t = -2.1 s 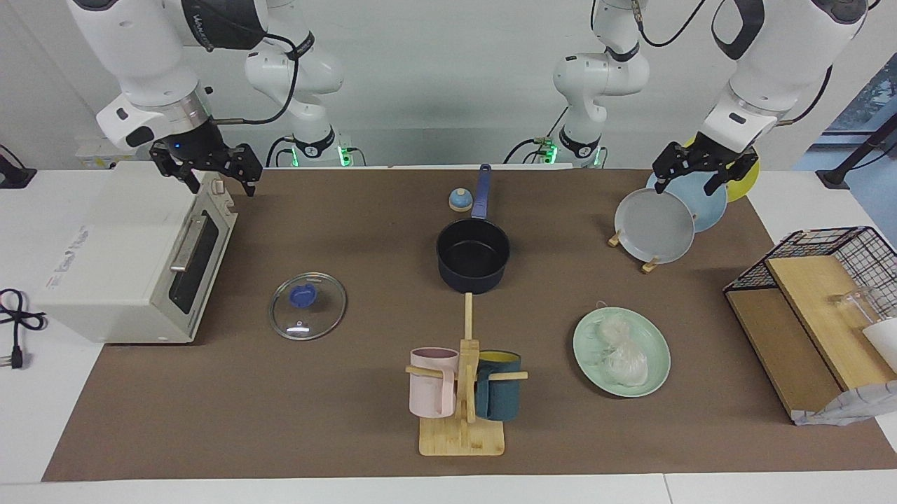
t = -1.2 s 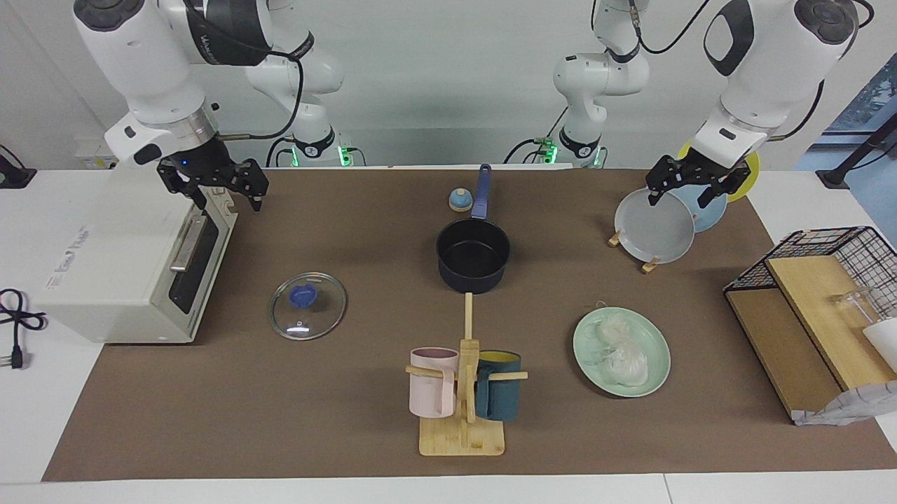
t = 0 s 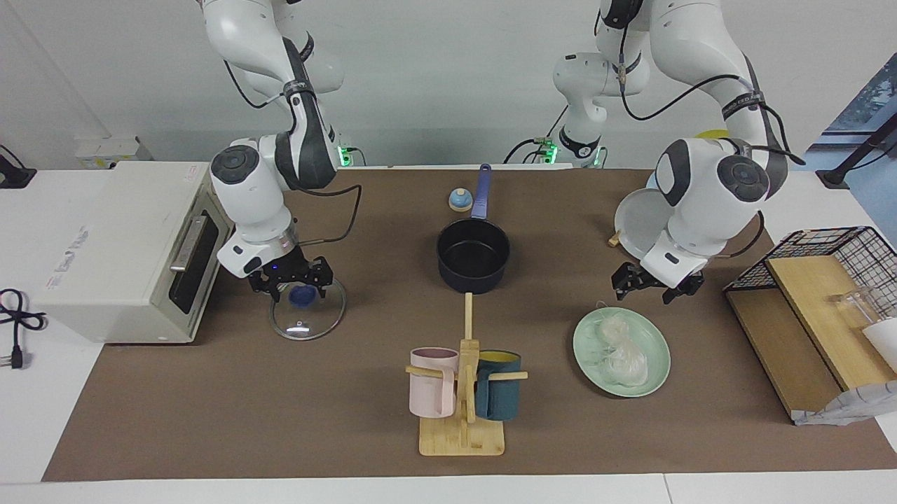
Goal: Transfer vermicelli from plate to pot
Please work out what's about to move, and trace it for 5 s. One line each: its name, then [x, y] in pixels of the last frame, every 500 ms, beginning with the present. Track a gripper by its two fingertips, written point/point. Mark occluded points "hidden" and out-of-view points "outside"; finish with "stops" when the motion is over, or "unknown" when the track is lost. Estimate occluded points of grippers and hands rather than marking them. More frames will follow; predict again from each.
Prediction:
white vermicelli bundle: [621, 350] [622, 351] [624, 354] [628, 344] [597, 258] [507, 231] [473, 234] [471, 247] [474, 255] stops
glass lid with blue knob: [308, 305] [308, 305] [308, 305] [308, 305] [308, 305] [307, 301] [297, 279] [288, 250] [300, 249] [324, 246] [389, 238]
robot's left gripper: [622, 298]/[665, 301] [604, 330]/[645, 334] [606, 344]/[636, 349] [625, 332]/[637, 334] [597, 246]/[609, 248] [505, 215]/[516, 217] [468, 221]/[478, 222] [466, 238]/[476, 239] [470, 250]/[480, 251] [498, 232]/[538, 236] [595, 210]/[640, 213]
robot's right gripper: [280, 299]/[322, 295] [288, 306]/[328, 302] [287, 306]/[326, 301] [289, 306]/[323, 300] [293, 305]/[320, 300] [290, 300]/[318, 295] [281, 281]/[311, 276] [269, 249]/[300, 243] [284, 248]/[315, 243] [298, 245]/[330, 241] [374, 232]/[404, 231]

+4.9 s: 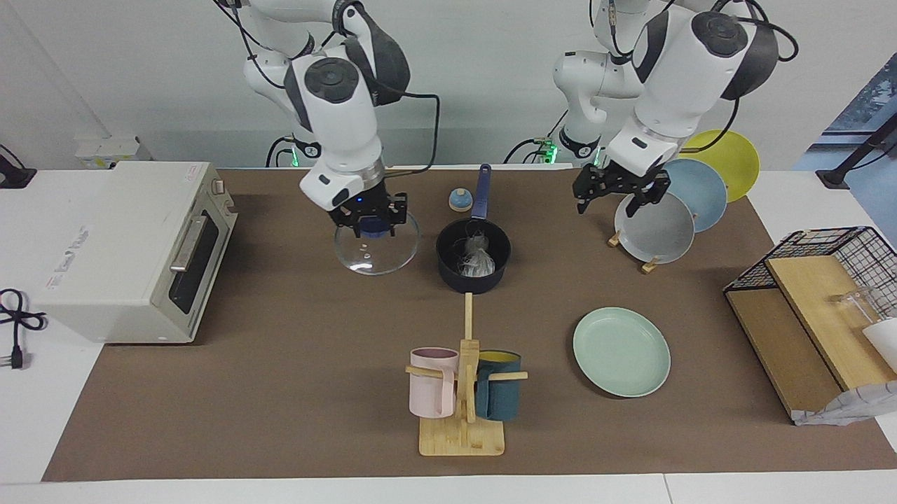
glass lid with blue knob: [376, 239] [452, 234] [468, 244] stops
robot's left gripper: [579, 212]/[624, 215] [645, 207]/[692, 211] [661, 190]/[709, 192] [671, 177]/[721, 178] [667, 181]/[717, 182] [676, 183]/[724, 183] stops
robot's right gripper: [354, 236]/[385, 235] [439, 228]/[468, 229] [454, 238]/[481, 238] [461, 242]/[487, 241] [460, 243]/[487, 243] [461, 244]/[488, 244] [433, 249]/[474, 250] [302, 239]/[352, 240] [223, 197]/[276, 197] [219, 195]/[268, 192] [204, 204]/[254, 202]

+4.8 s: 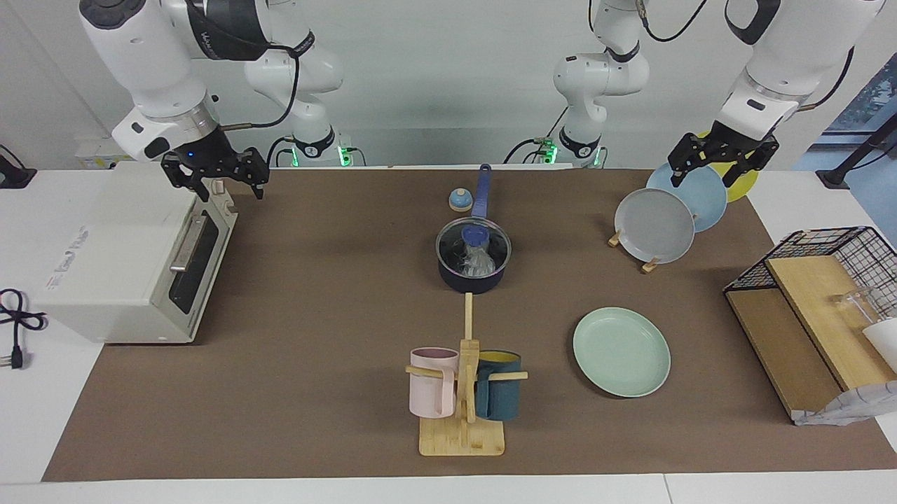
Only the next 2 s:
robot's right gripper: [209, 198]/[259, 196] [202, 204]/[253, 202] [194, 203]/[244, 202] [185, 202]/[236, 202] [181, 201]/[232, 201]

